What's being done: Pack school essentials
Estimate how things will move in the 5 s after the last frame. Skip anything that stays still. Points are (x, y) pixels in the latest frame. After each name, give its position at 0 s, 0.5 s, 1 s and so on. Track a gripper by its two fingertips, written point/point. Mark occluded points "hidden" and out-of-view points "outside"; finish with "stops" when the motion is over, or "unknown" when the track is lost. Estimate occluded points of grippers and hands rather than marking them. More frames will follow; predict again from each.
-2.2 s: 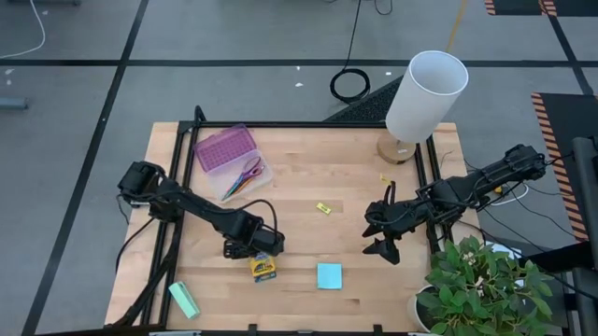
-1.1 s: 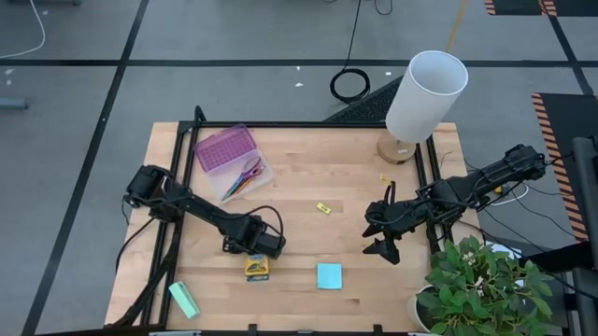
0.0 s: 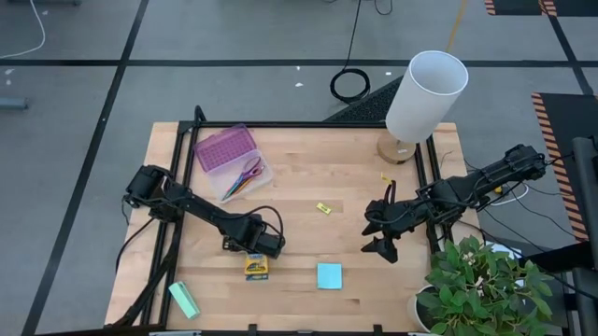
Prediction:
yellow crayon box: (256, 264) (256, 263) (256, 263) (256, 263) (256, 262) (257, 248) (253, 220) (240, 191) (229, 173) (226, 171) (224, 175)
robot's left gripper: (246, 245)/(269, 247) (245, 245)/(268, 246) (245, 244)/(268, 246) (247, 245)/(267, 246) (248, 244)/(266, 246) (249, 235)/(268, 236) (250, 204)/(267, 207) (242, 170)/(257, 179) (237, 151)/(246, 165) (237, 157)/(243, 171) (238, 163)/(243, 178)
robot's right gripper: (362, 250)/(363, 235) (362, 250)/(363, 235) (362, 250)/(363, 235) (362, 250)/(363, 235) (362, 250)/(363, 235) (361, 250)/(362, 235) (358, 247)/(360, 232) (349, 232)/(354, 220) (341, 213)/(348, 204) (339, 205)/(347, 197) (339, 205)/(347, 198)

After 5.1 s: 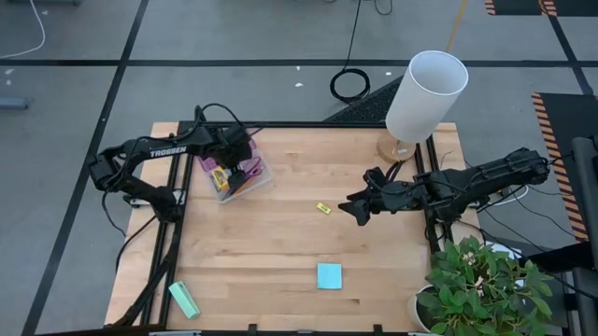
robot's left gripper: (238, 162)/(243, 178) (238, 162)/(242, 177) (237, 162)/(241, 177) (235, 161)/(240, 179) (243, 153)/(250, 168) (257, 164)/(266, 175) (276, 203)/(283, 213) (287, 234)/(290, 242) (290, 229)/(290, 237) (304, 242)/(303, 251) (313, 269)/(311, 277)
robot's right gripper: (339, 205)/(347, 198) (339, 205)/(347, 198) (339, 205)/(347, 197) (339, 205)/(346, 197) (339, 208)/(346, 200) (342, 220)/(348, 211) (348, 235)/(352, 224) (350, 239)/(354, 229) (349, 241)/(358, 239) (343, 260)/(354, 262) (341, 268)/(355, 268)

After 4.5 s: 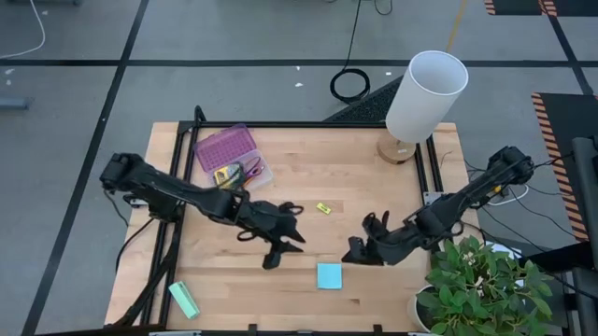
robot's left gripper: (304, 242)/(303, 251) (313, 269)/(311, 277) (309, 277)/(308, 285) (309, 271)/(309, 279) (320, 279)/(320, 287) (320, 271)/(320, 279) (320, 268)/(320, 275) (321, 263)/(322, 270) (328, 268)/(328, 275) (327, 269)/(327, 270) (326, 270)/(326, 270)

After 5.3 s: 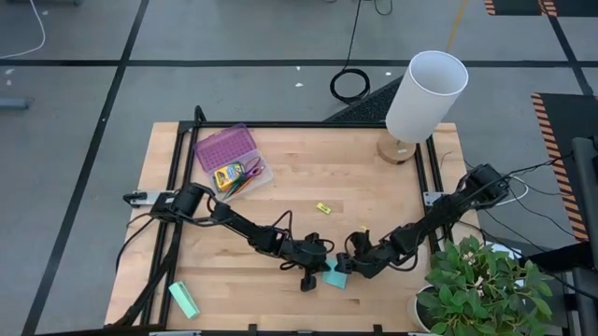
blue sticky note pad: (335, 273) (335, 273) (334, 273) (319, 267) (316, 266) (315, 265) (319, 268) (320, 268) (320, 268) (322, 268) (323, 275)
robot's left gripper: (326, 270)/(326, 270) (325, 269)/(325, 270) (325, 269)/(325, 270) (315, 262)/(315, 265) (316, 252)/(316, 259) (312, 258)/(312, 258) (313, 262)/(313, 262) (313, 262)/(313, 262) (313, 262)/(313, 262) (316, 263)/(316, 263) (300, 246)/(301, 256)
robot's right gripper: (336, 270)/(347, 270) (333, 274)/(343, 272) (336, 274)/(340, 273) (336, 275)/(337, 275) (336, 268)/(340, 267) (330, 265)/(339, 266) (325, 267)/(334, 269) (322, 265)/(330, 266) (323, 264)/(328, 265) (327, 264)/(327, 264) (326, 272)/(326, 271)

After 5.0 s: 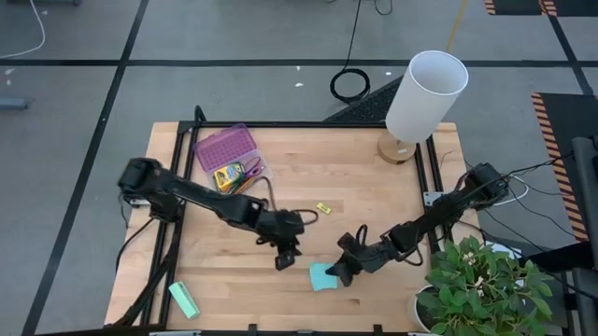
blue sticky note pad: (323, 275) (320, 264) (316, 250) (311, 235) (306, 224) (305, 223) stops
robot's left gripper: (300, 246)/(301, 256) (308, 239)/(311, 260) (308, 236)/(311, 259) (308, 225)/(312, 242) (306, 217)/(306, 218) (303, 220)/(302, 221) (303, 219)/(303, 220) (303, 219)/(303, 220) (303, 218)/(302, 219) (300, 214)/(300, 215) (299, 220)/(299, 221)
robot's right gripper: (326, 272)/(326, 271) (323, 266)/(323, 265) (319, 247)/(319, 246) (315, 229)/(315, 228) (313, 228)/(314, 223) (326, 210)/(326, 200) (321, 208)/(320, 208) (316, 211)/(316, 211) (308, 222)/(308, 222) (309, 225)/(309, 225) (319, 227)/(318, 223)

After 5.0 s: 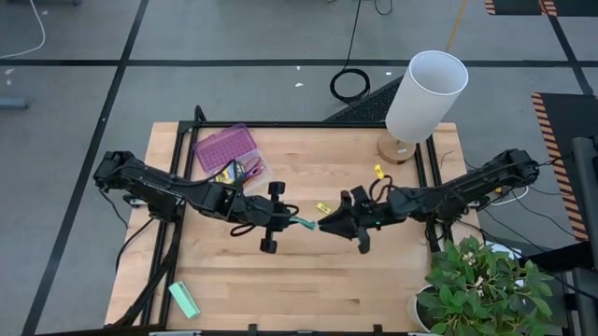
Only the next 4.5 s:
blue sticky note pad: (302, 222) (302, 223) (303, 223) (305, 218) (305, 218) (308, 226) (311, 232) (316, 237) stops
robot's left gripper: (299, 220)/(299, 221) (300, 224)/(300, 226) (301, 222)/(301, 223) (302, 219)/(302, 220) (303, 218)/(303, 219) (303, 219)/(303, 221) (296, 213)/(298, 230) (297, 208)/(298, 226) (306, 216)/(309, 239) (315, 222)/(316, 241)

